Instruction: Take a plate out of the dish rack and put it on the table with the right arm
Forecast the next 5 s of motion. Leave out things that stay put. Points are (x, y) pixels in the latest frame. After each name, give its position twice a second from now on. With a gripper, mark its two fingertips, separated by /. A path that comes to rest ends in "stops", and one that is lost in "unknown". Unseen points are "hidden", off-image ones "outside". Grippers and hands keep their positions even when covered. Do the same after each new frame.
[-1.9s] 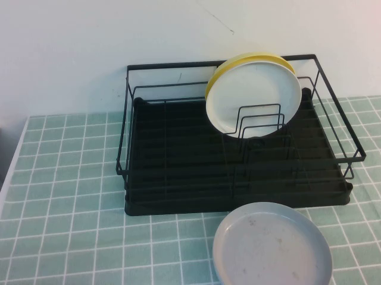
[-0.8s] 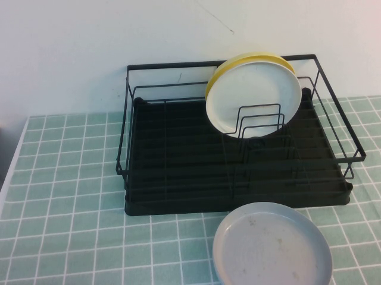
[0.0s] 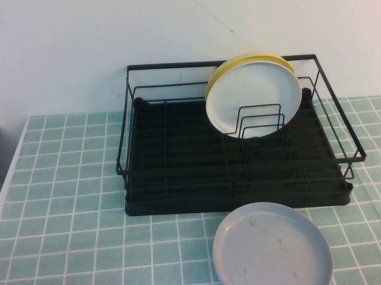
white plate: (254, 100) (254, 100) (254, 100) (254, 100) (254, 100) (254, 100) (254, 100) (256, 98) (258, 83) (267, 61) (290, 119)
robot's right gripper: outside outside outside outside outside (359, 78)/(361, 75) (299, 83)/(306, 61) (284, 75)/(289, 65) (287, 67)/(288, 65) (298, 19)/(299, 18) (344, 62)/(345, 62)

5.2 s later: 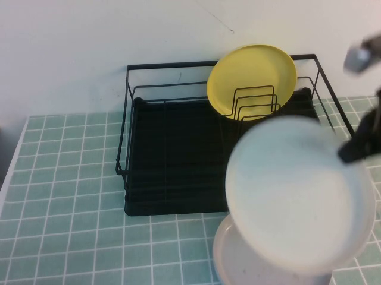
white plate: (301, 195) (295, 242) (279, 252) (278, 251) (276, 249) stops
robot's right gripper: (343, 141)/(344, 141) (336, 214)/(337, 213) (324, 205)/(329, 200) (379, 112)/(379, 111) outside outside outside outside outside stops

